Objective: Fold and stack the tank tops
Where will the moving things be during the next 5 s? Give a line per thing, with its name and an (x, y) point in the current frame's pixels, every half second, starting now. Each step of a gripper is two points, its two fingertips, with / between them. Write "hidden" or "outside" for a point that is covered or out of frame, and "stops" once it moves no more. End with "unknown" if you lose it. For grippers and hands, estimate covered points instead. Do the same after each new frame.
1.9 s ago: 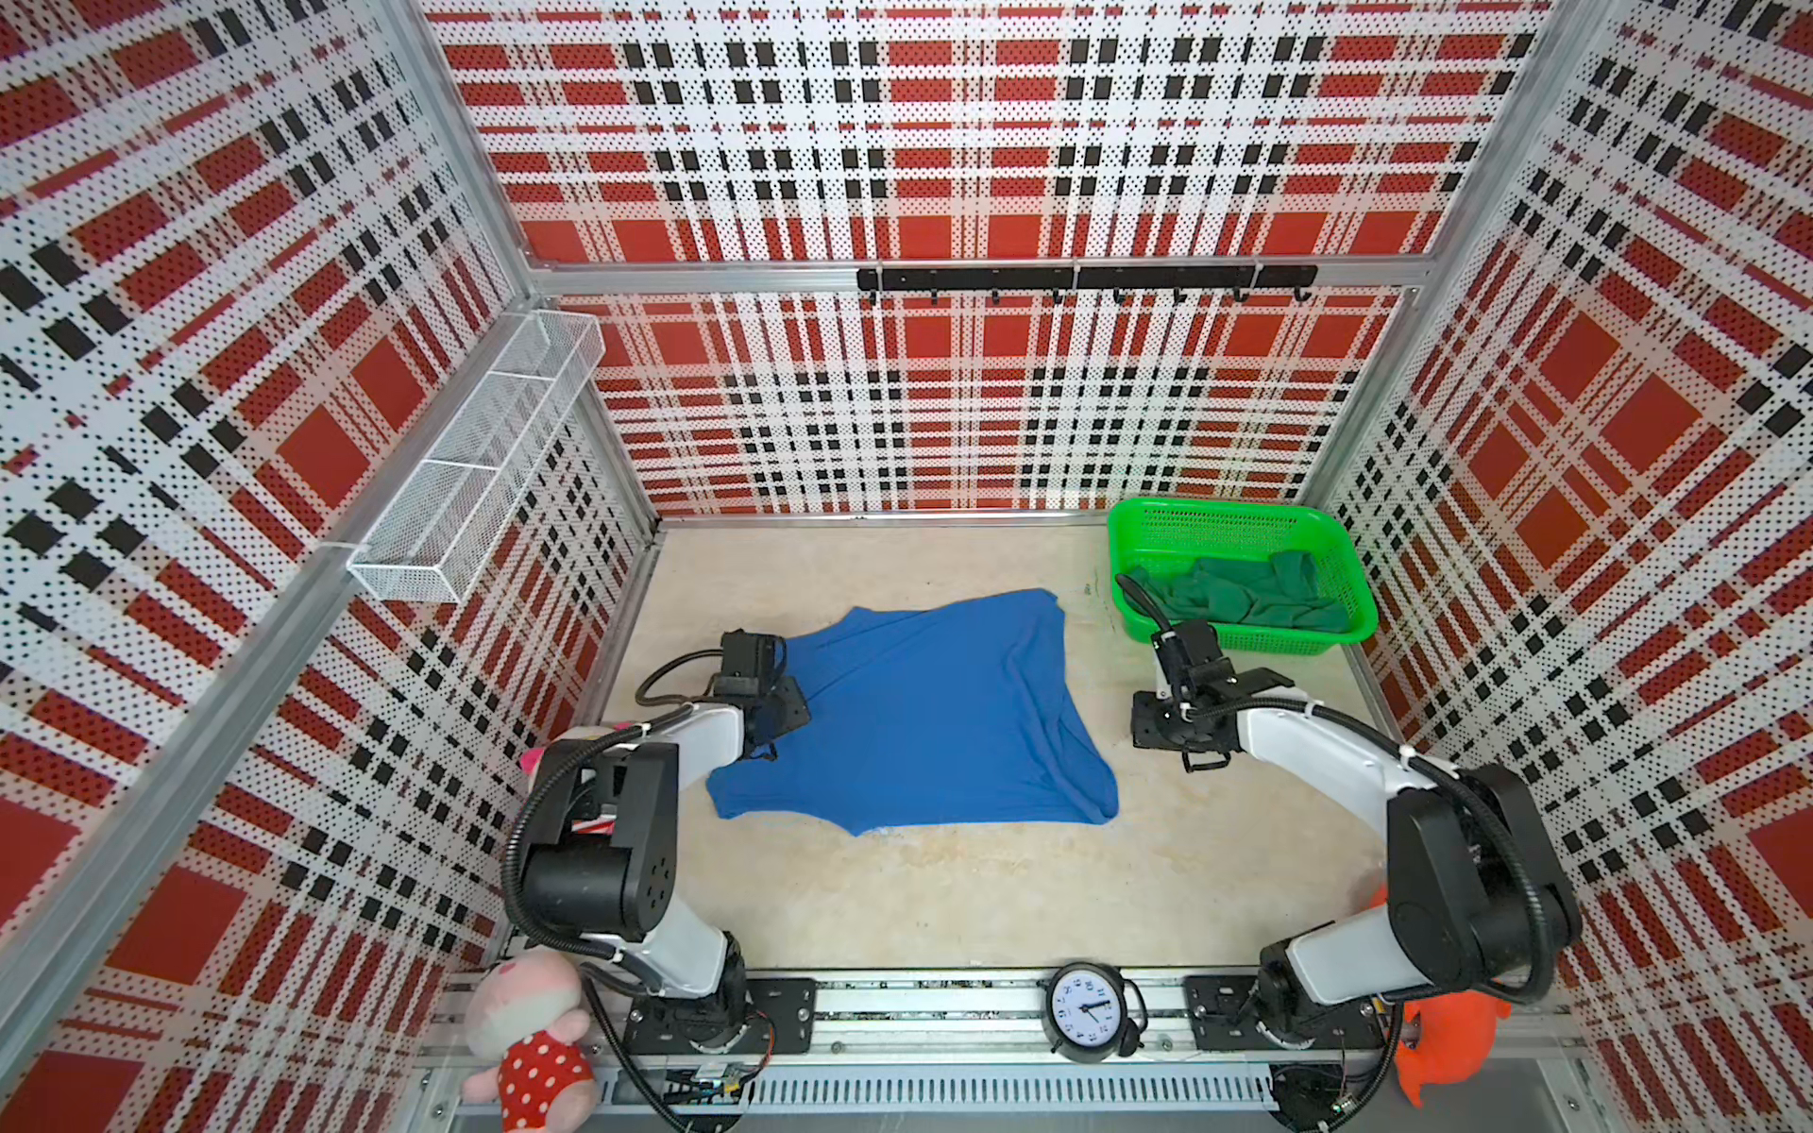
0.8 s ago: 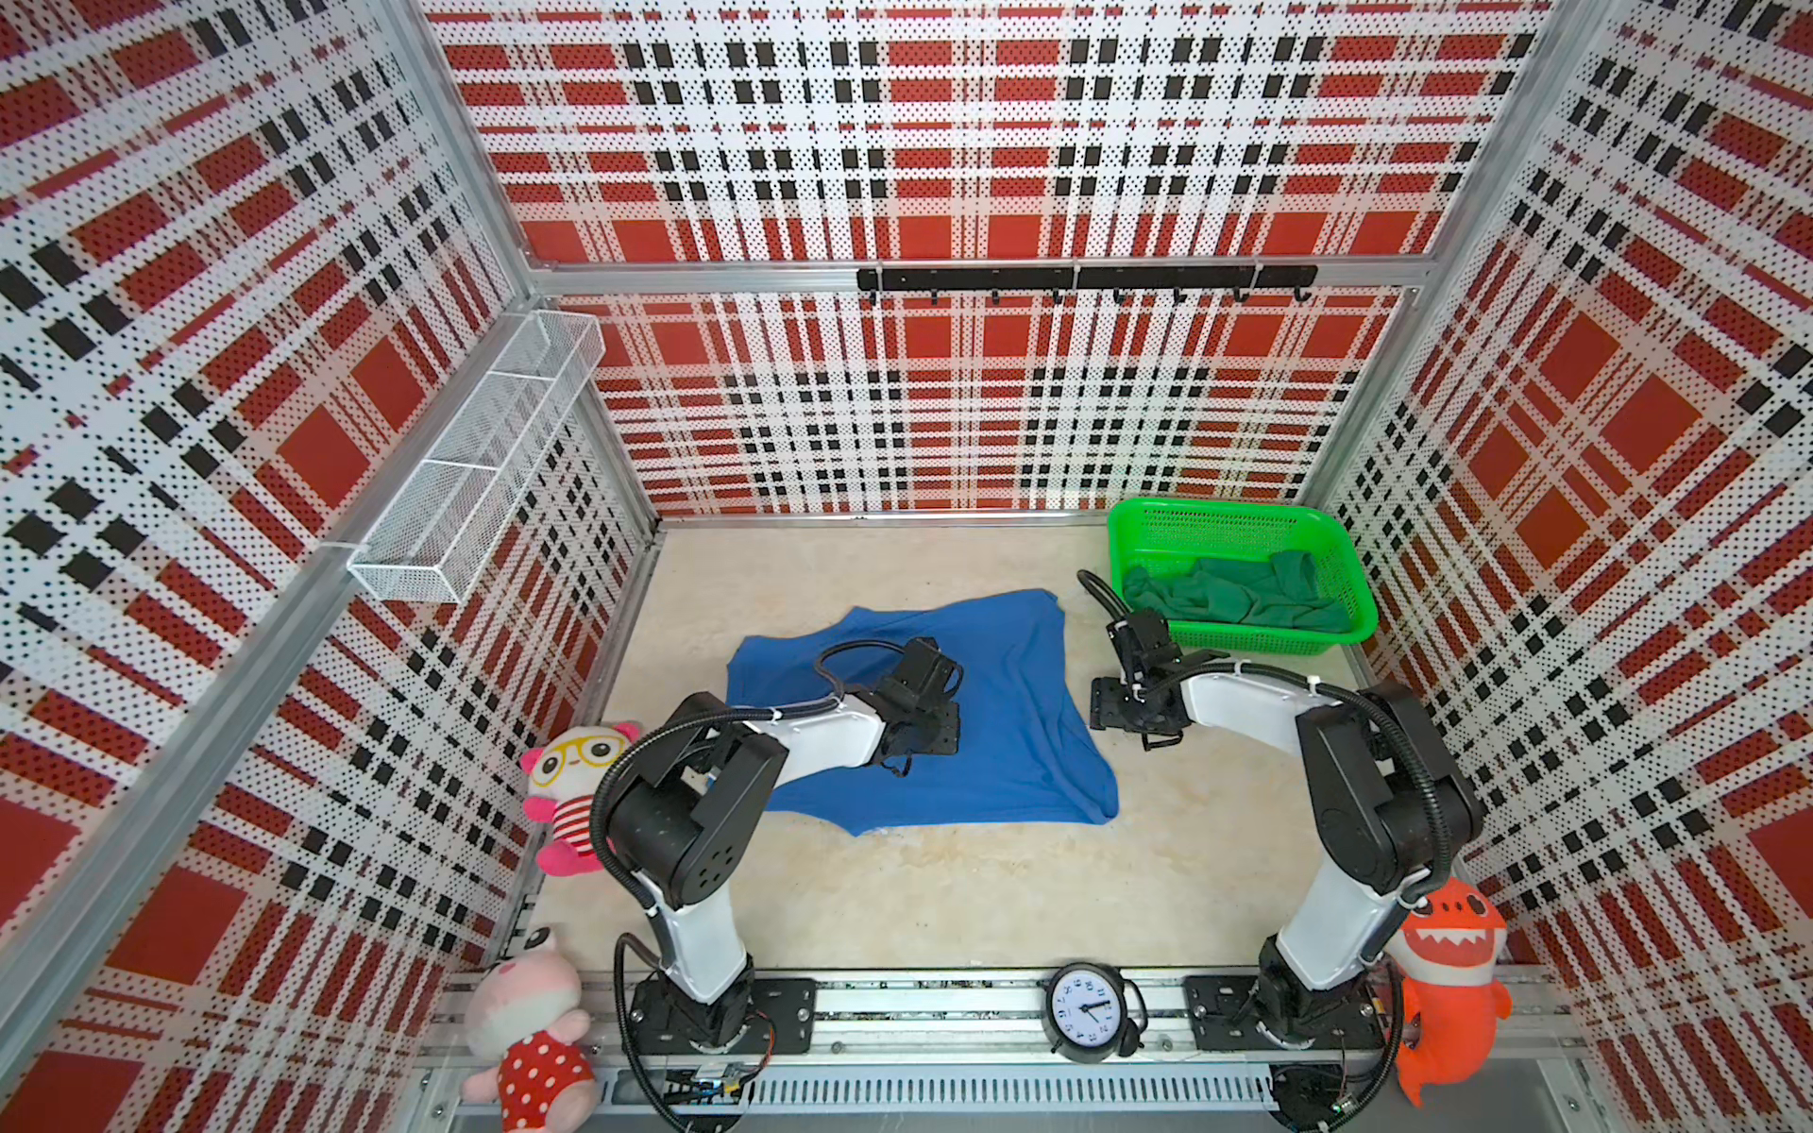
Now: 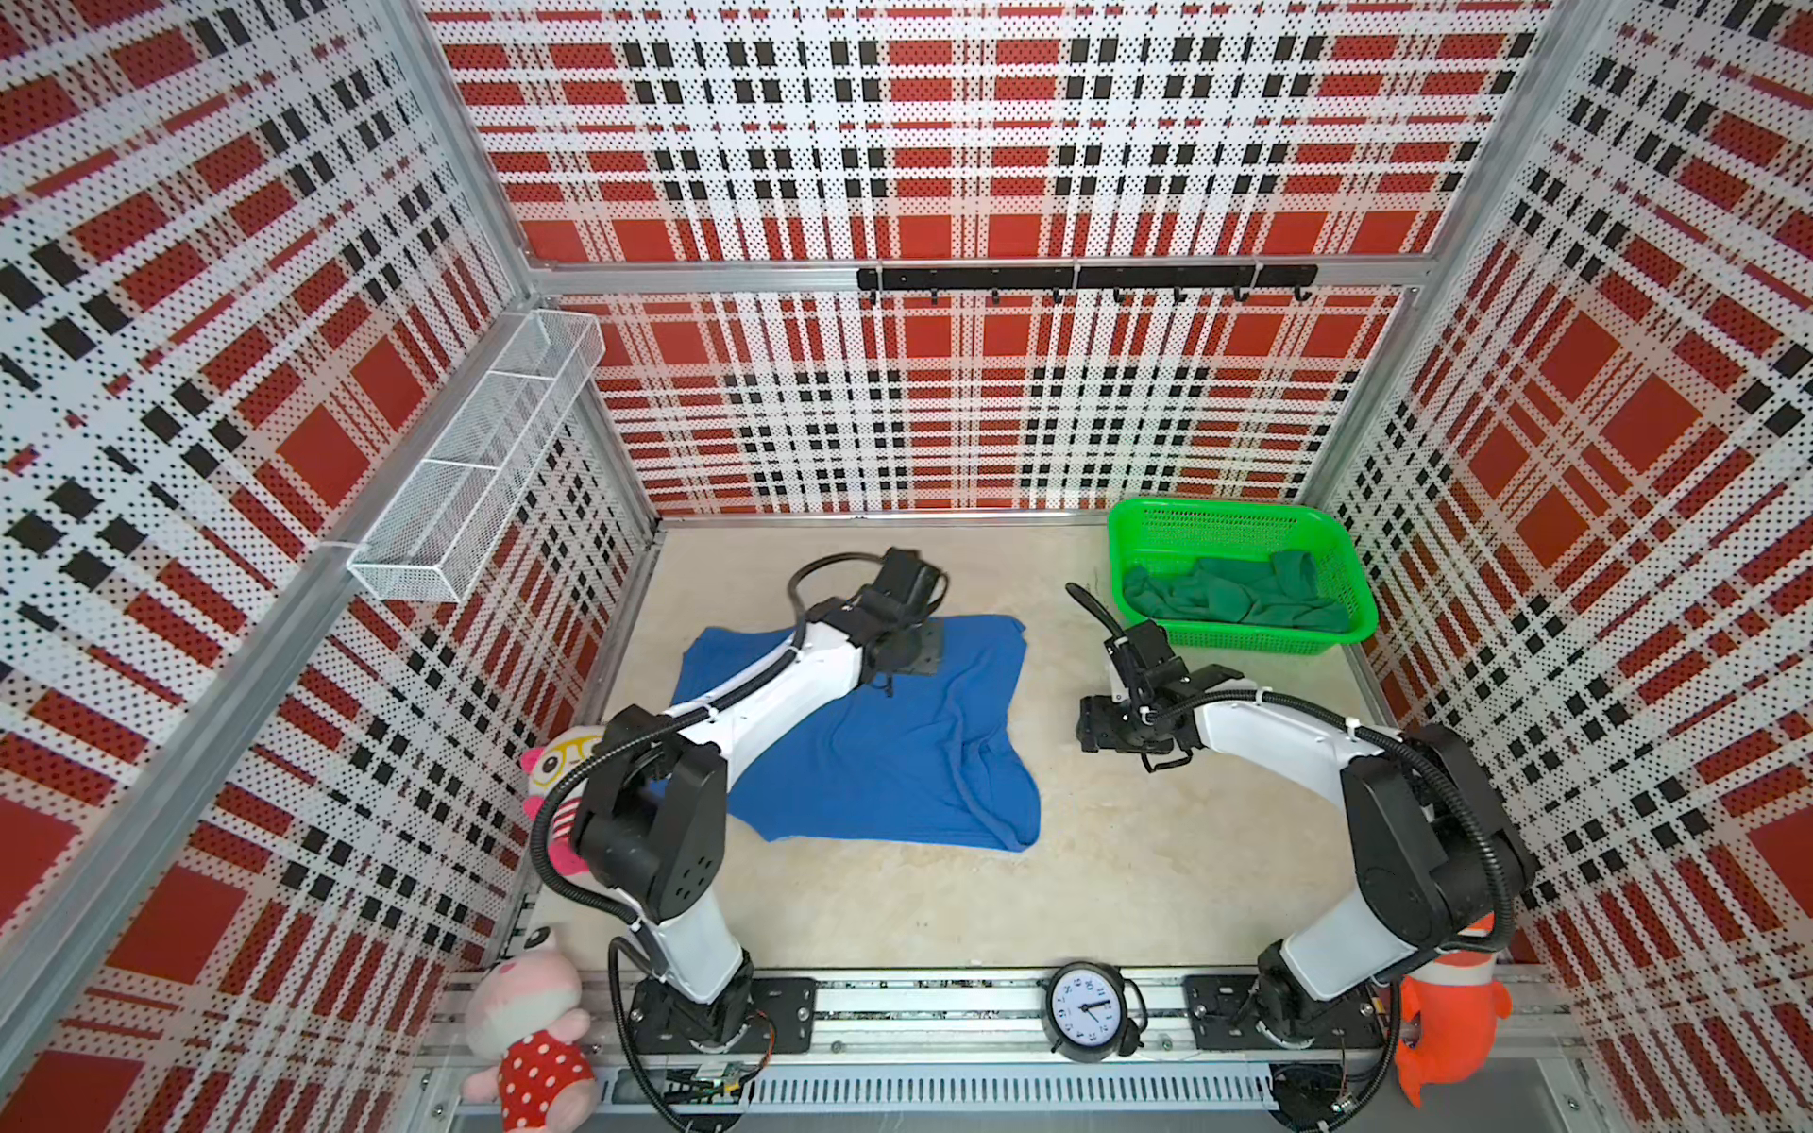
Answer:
robot's left gripper: (907, 647)/(934, 650) (1019, 675)/(1038, 682) (1015, 679)/(1021, 682) (1013, 671)/(1014, 672) (1003, 641)/(1025, 648) (1014, 671)/(1027, 676) (1017, 669)/(1018, 670) (1007, 637)/(1008, 637) (975, 624)/(976, 624) (960, 624)/(961, 624) (946, 638)/(947, 638)
robot's right gripper: (1080, 732)/(1125, 734) (1110, 741)/(1156, 748) (1110, 740)/(1155, 747) (1079, 730)/(1121, 734) (1074, 722)/(1115, 726) (1098, 711)/(1139, 720) (1092, 712)/(1133, 720) (1060, 725)/(1100, 730) (1008, 747)/(1052, 742) (1017, 737)/(1062, 734) (1032, 693)/(1087, 695)

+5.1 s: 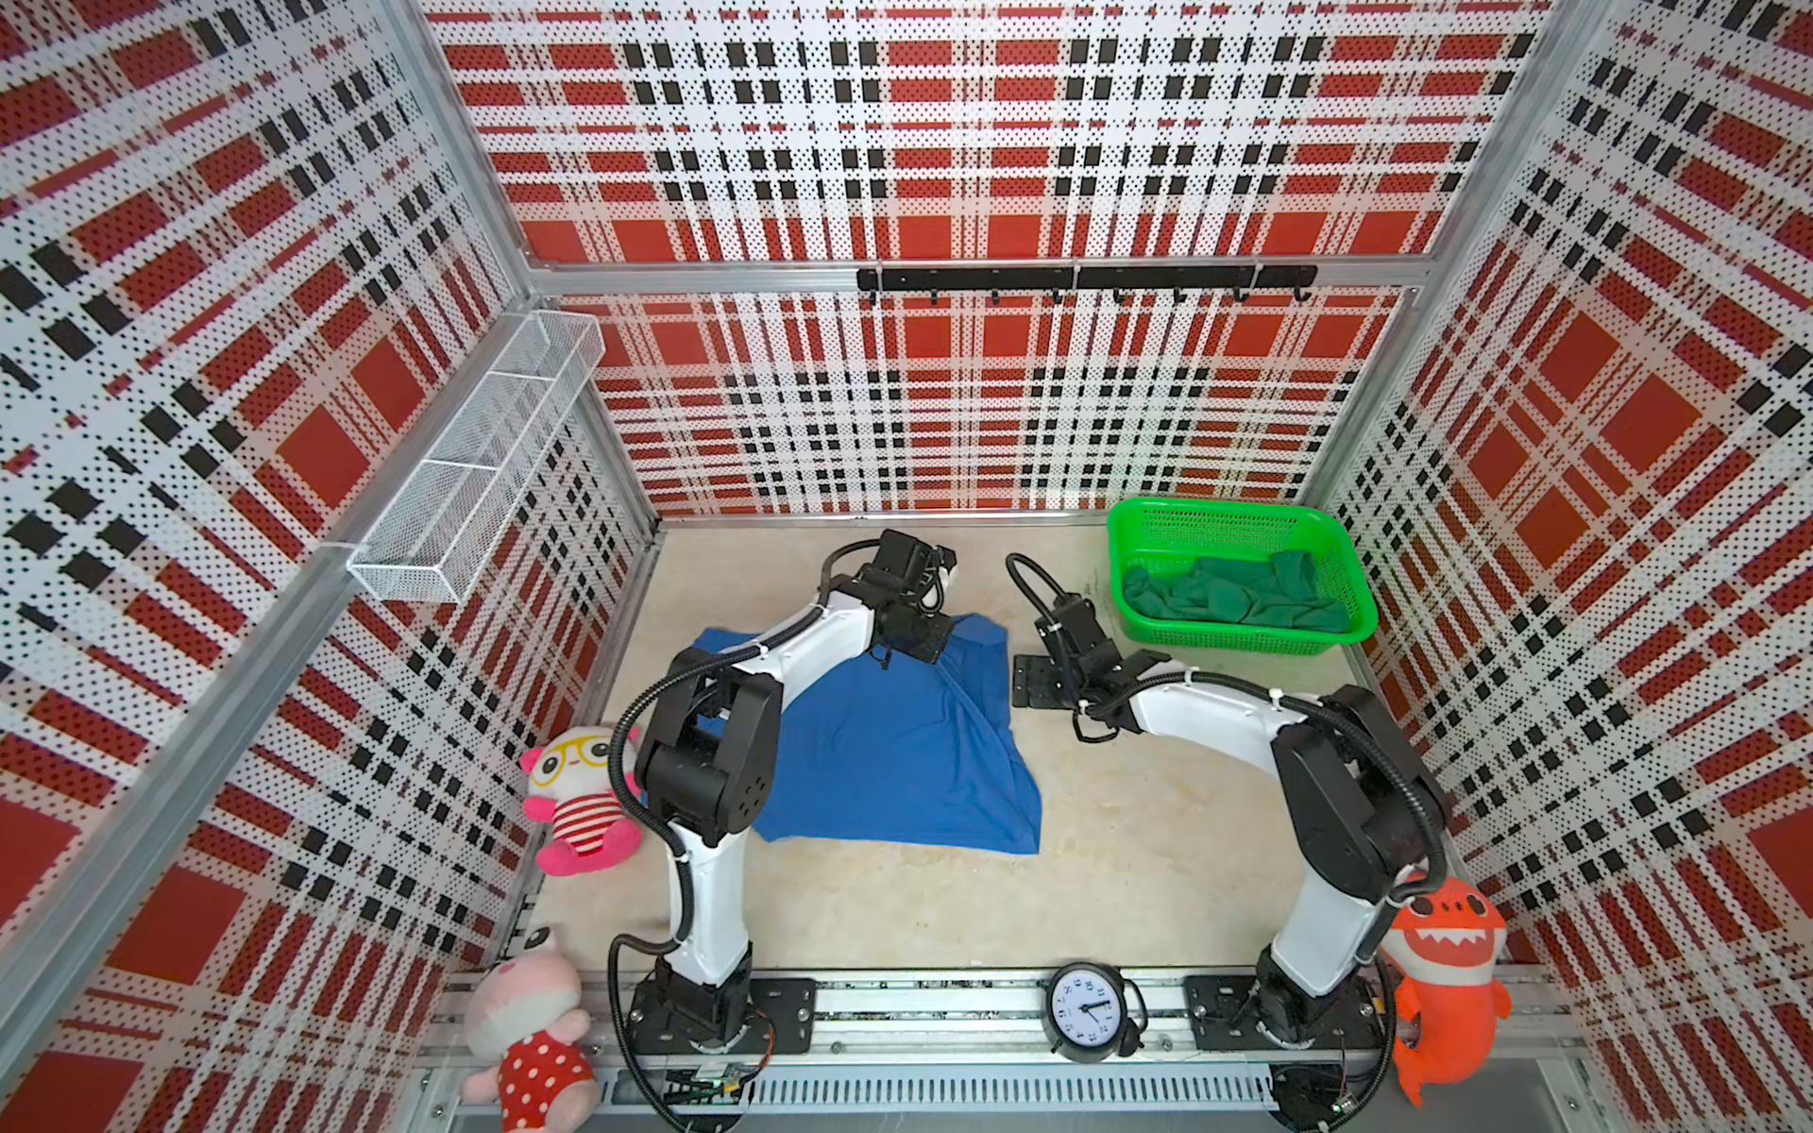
blue tank top: (853, 731) (857, 731) (879, 731) (895, 731) (895, 731) (897, 731) (898, 731) (892, 734) (861, 748) stops
robot's left gripper: (938, 638)/(938, 638) (932, 634)/(933, 634) (925, 661)/(926, 661) (928, 663)/(929, 663) (959, 656)/(960, 656) (1050, 611)/(1052, 611) (962, 657)/(1001, 657) (938, 753)/(976, 754) (878, 789)/(915, 787) (910, 689)/(943, 689) (1009, 703)/(1043, 706)
robot's right gripper: (1015, 679)/(1072, 681) (979, 687)/(1038, 684) (1046, 686)/(1106, 690) (1077, 686)/(1140, 689) (1066, 731)/(1129, 730) (1122, 705)/(1185, 716) (1095, 699)/(1152, 709) (1069, 715)/(1124, 719) (1101, 753)/(1159, 758) (1063, 727)/(1082, 728) (1076, 732)/(1092, 734)

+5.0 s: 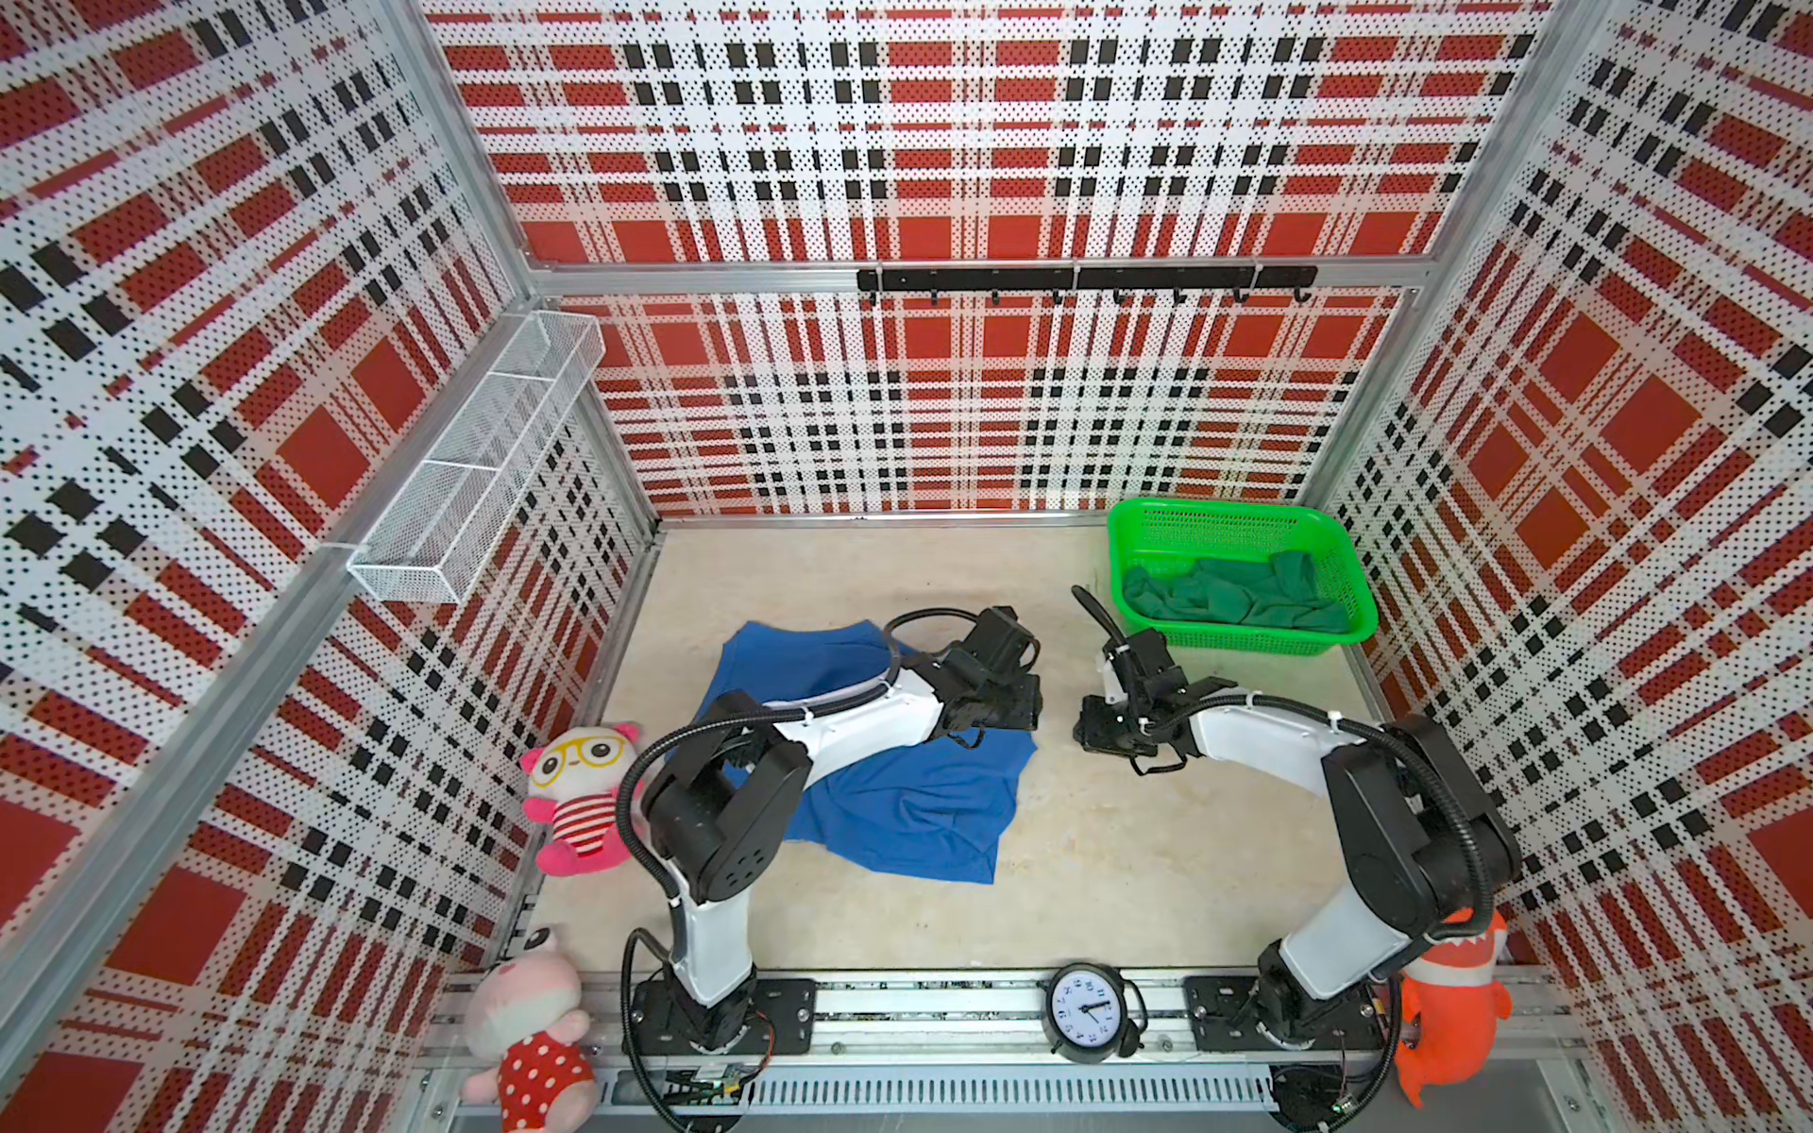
blue tank top: (850, 753) (850, 753) (850, 753) (850, 753) (850, 753) (852, 753) (881, 745) (919, 727) stops
robot's left gripper: (1009, 703)/(1043, 706) (1019, 742)/(1025, 744) (966, 763)/(967, 763) (940, 772)/(955, 773) (884, 753)/(907, 749) (875, 760)/(898, 756) (881, 763)/(905, 760) (862, 773)/(889, 767) (845, 740)/(871, 733) stops
robot's right gripper: (1076, 732)/(1092, 734) (1100, 709)/(1123, 716) (1080, 722)/(1100, 726) (1018, 730)/(1034, 727) (986, 763)/(1005, 757) (990, 759)/(993, 759) (1057, 639)/(1059, 639) (1073, 604)/(1075, 603) (1071, 599)/(1078, 597) (1077, 647)/(1094, 644) (1065, 793)/(1084, 792)

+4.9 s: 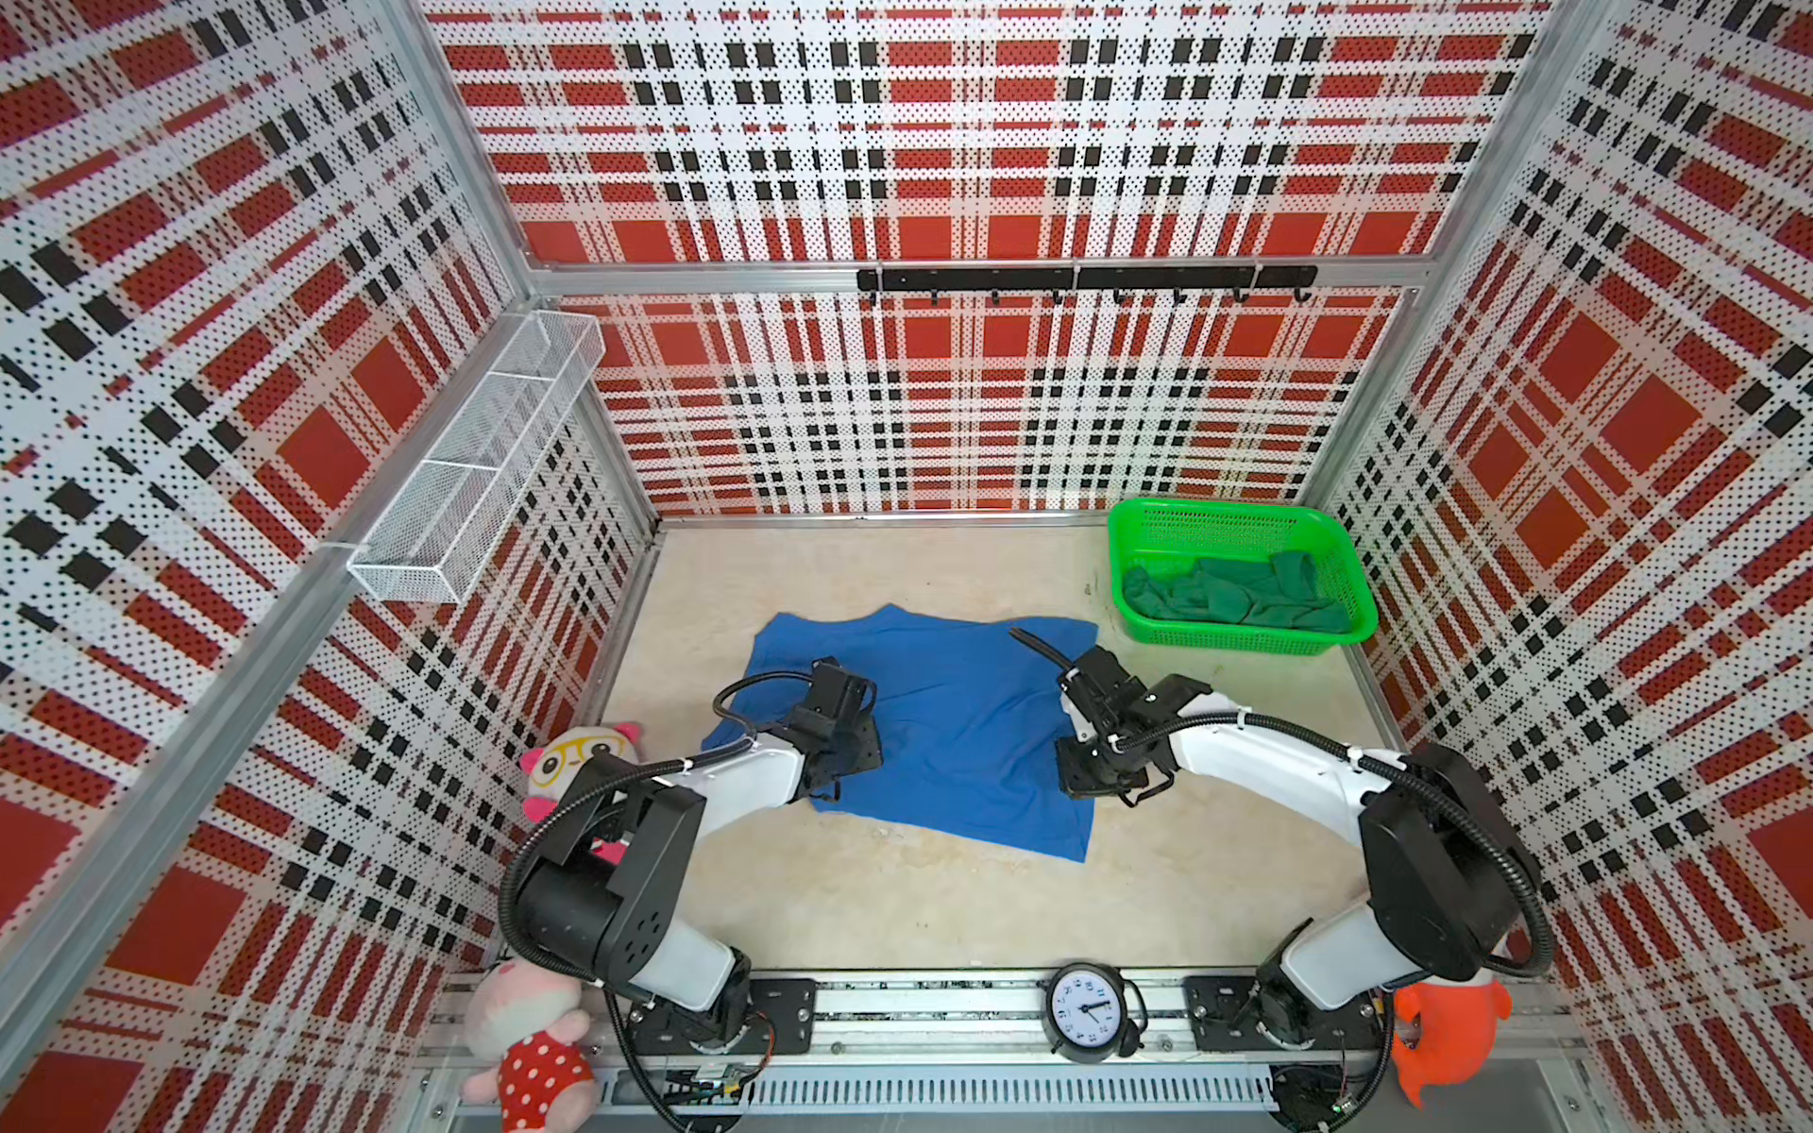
robot's left gripper: (847, 748)/(873, 742) (843, 754)/(870, 748) (843, 755)/(870, 749) (843, 755)/(869, 749) (843, 756)/(869, 750) (842, 764)/(869, 758) (863, 658)/(890, 653) (834, 673)/(857, 665) (828, 664)/(850, 653) (826, 654)/(847, 644) (826, 648)/(857, 635)
robot's right gripper: (1063, 784)/(1083, 783) (1069, 818)/(1087, 818) (1071, 824)/(1074, 824) (1099, 837)/(1101, 837) (1115, 856)/(1117, 856) (1123, 871)/(1141, 874) (1061, 705)/(1076, 707) (1076, 676)/(1090, 676) (1052, 640)/(1066, 638) (1083, 691)/(1097, 691) (1111, 696)/(1130, 697)

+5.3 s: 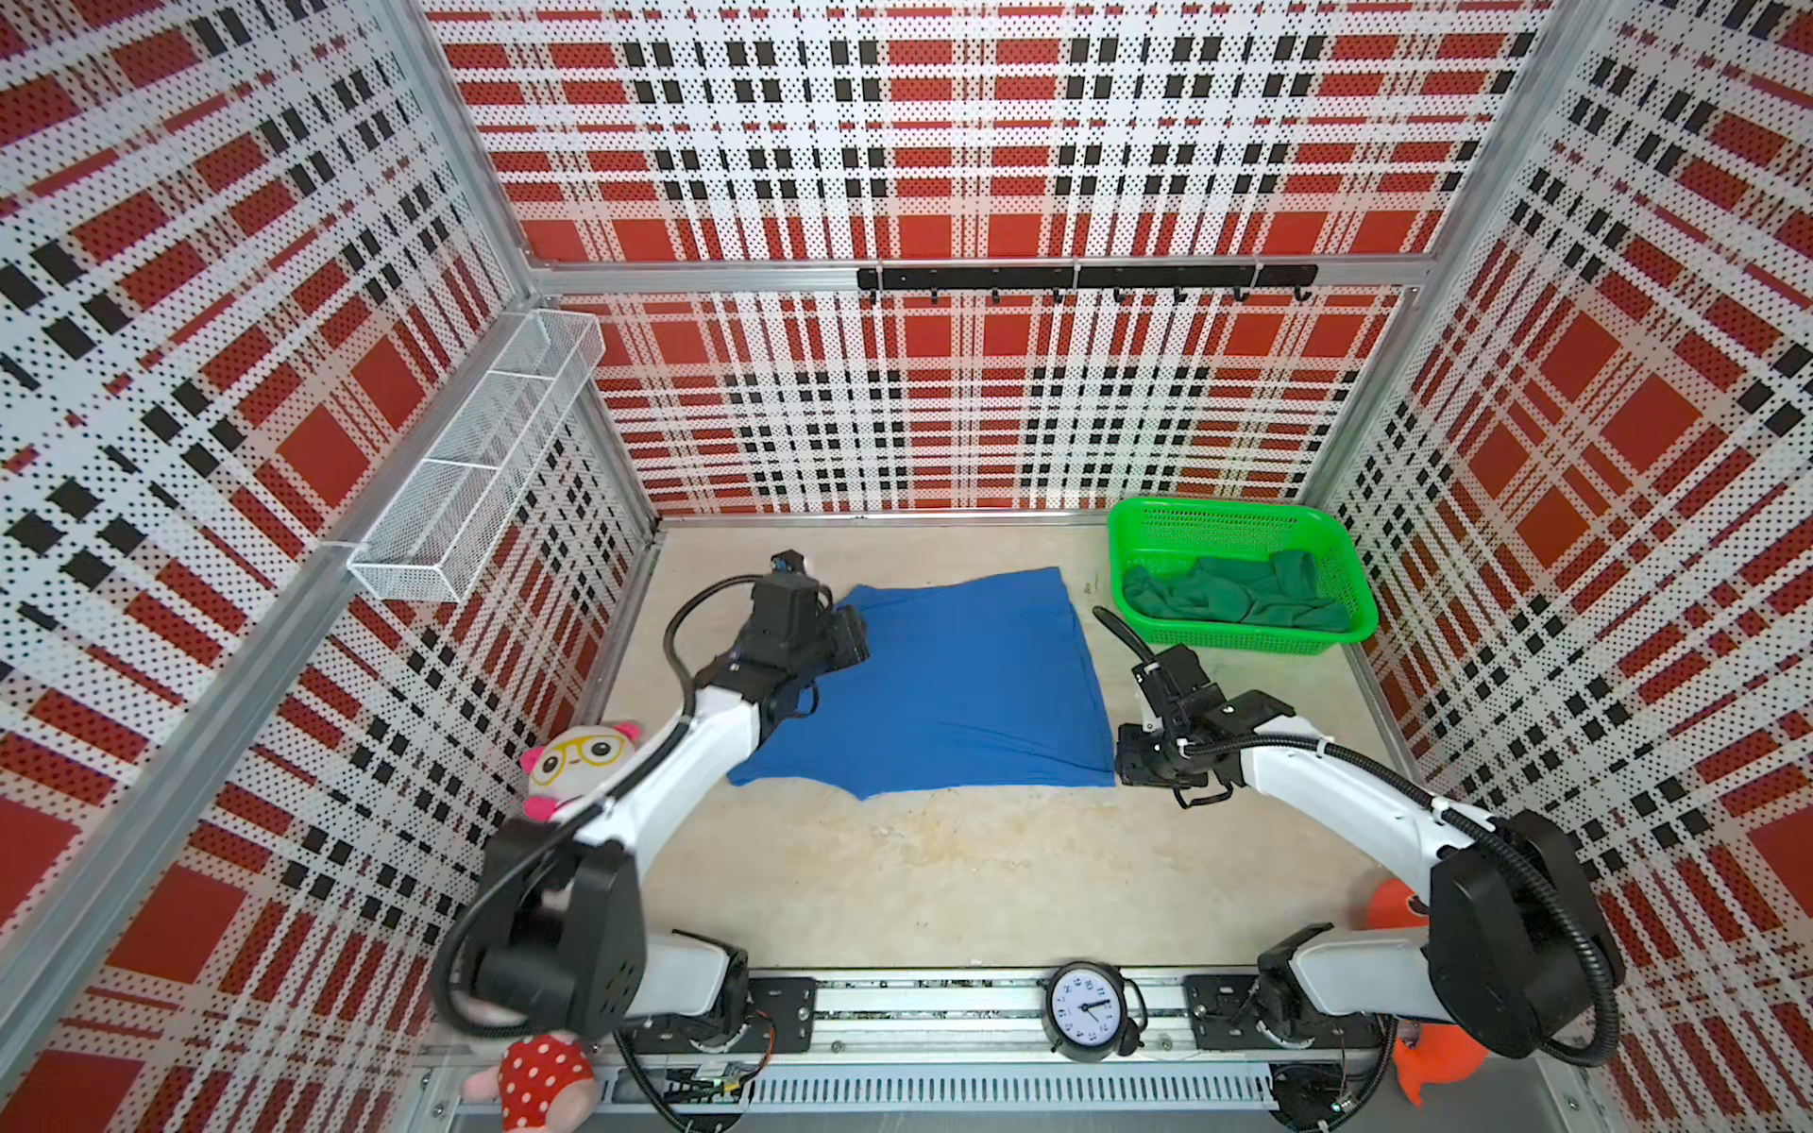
robot's left gripper: (828, 638)/(866, 627) (849, 825)/(873, 812) (849, 810)/(870, 796) (859, 796)/(874, 787) (863, 797)/(864, 796) (862, 827)/(863, 827) (854, 786)/(855, 786) (857, 759)/(858, 759) (867, 728)/(869, 728) (817, 705)/(858, 702) (725, 796)/(768, 776)
robot's right gripper: (1116, 765)/(1142, 768) (1105, 766)/(1131, 770) (1100, 760)/(1126, 764) (1098, 766)/(1123, 770) (1103, 793)/(1109, 794) (1128, 813)/(1130, 813) (1125, 772)/(1127, 772) (1118, 722)/(1120, 722) (1115, 675)/(1118, 675) (1112, 677)/(1144, 674) (1099, 721)/(1130, 721)

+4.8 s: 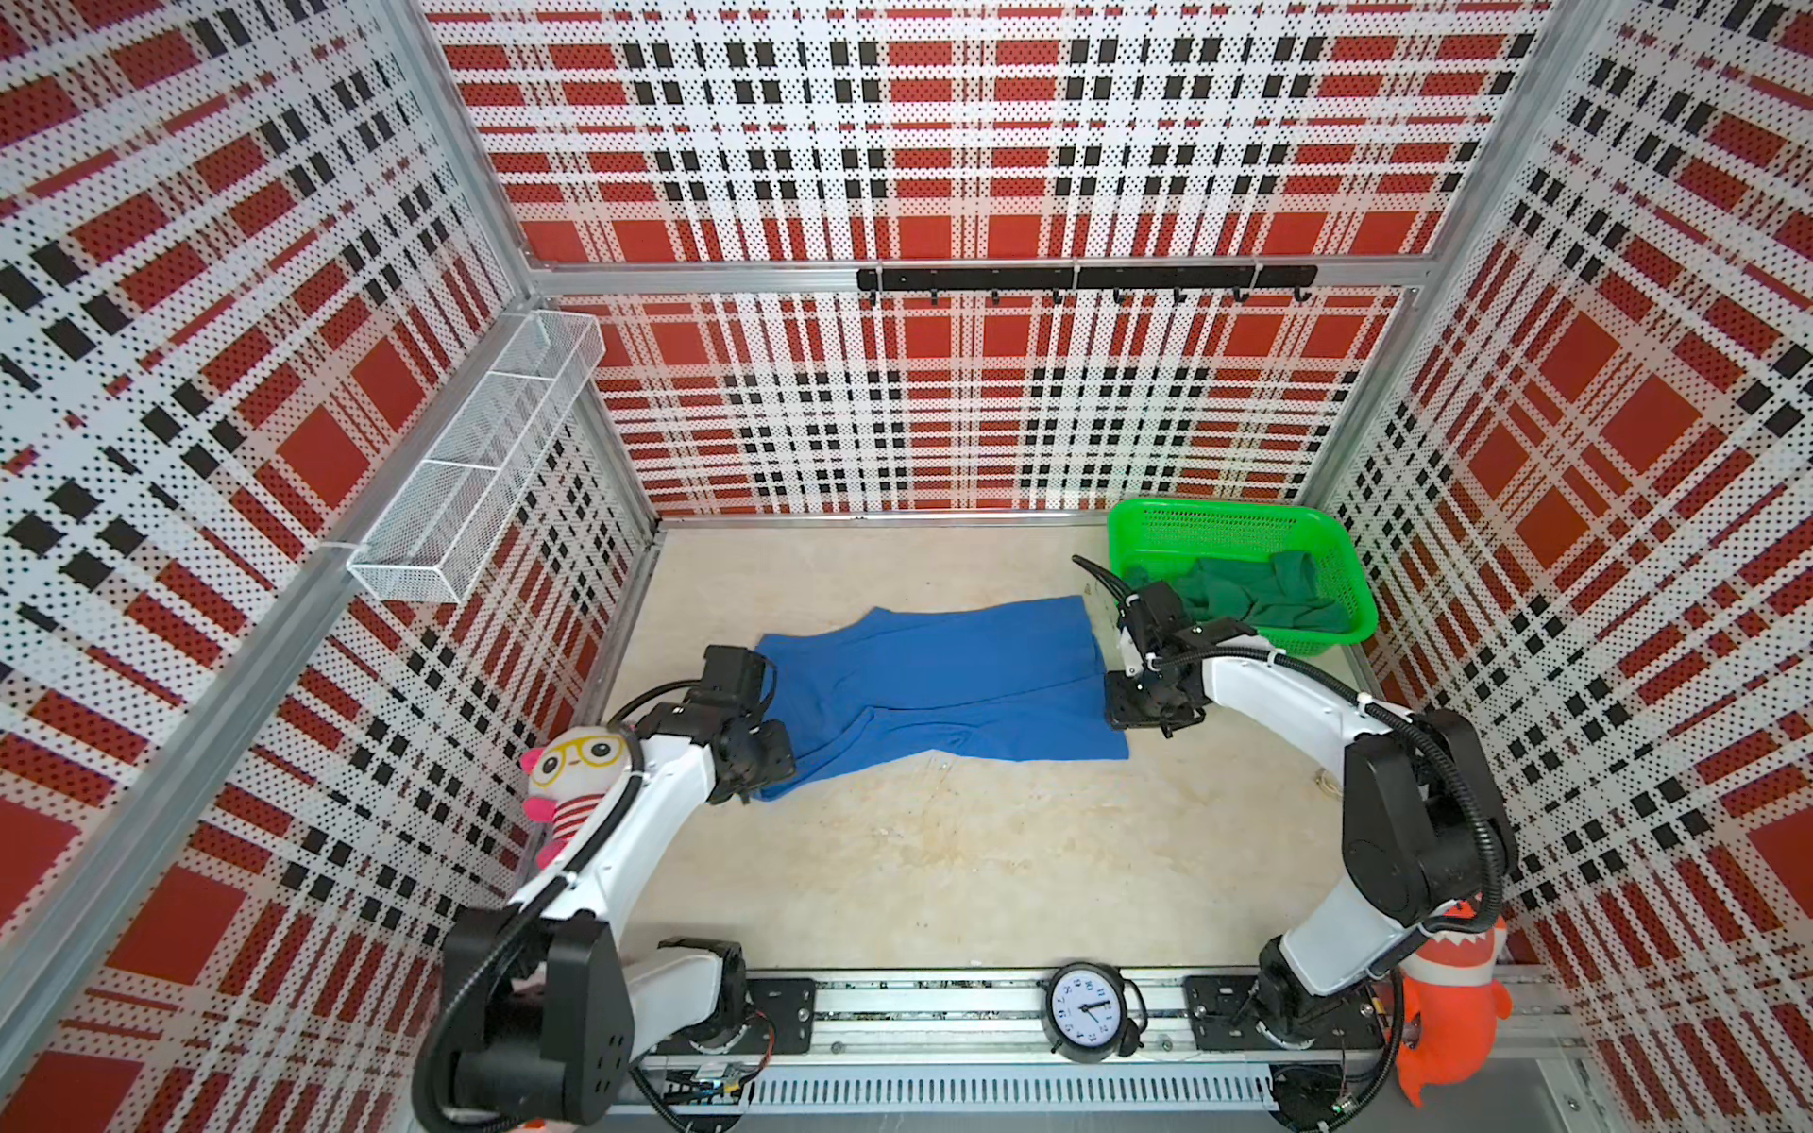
blue tank top: (932, 688) (932, 688) (932, 688) (931, 685) (929, 685) (929, 685) (931, 696) (927, 749) stops
robot's left gripper: (744, 778)/(788, 763) (734, 804)/(766, 789) (754, 790)/(758, 788) (737, 758)/(738, 757) (712, 741)/(753, 733) (817, 654)/(850, 649) (876, 734)/(904, 725) (849, 803)/(881, 792) (849, 658)/(882, 652) (851, 666)/(879, 662) (862, 667)/(869, 666)
robot's right gripper: (1106, 716)/(1138, 715) (1092, 714)/(1123, 714) (1086, 726)/(1116, 728) (1104, 731)/(1134, 732) (1103, 727)/(1138, 727) (1089, 708)/(1118, 708) (1101, 742)/(1123, 745) (1108, 798)/(1140, 800) (1078, 644)/(1107, 640) (1078, 640)/(1104, 637) (1063, 645)/(1084, 642)

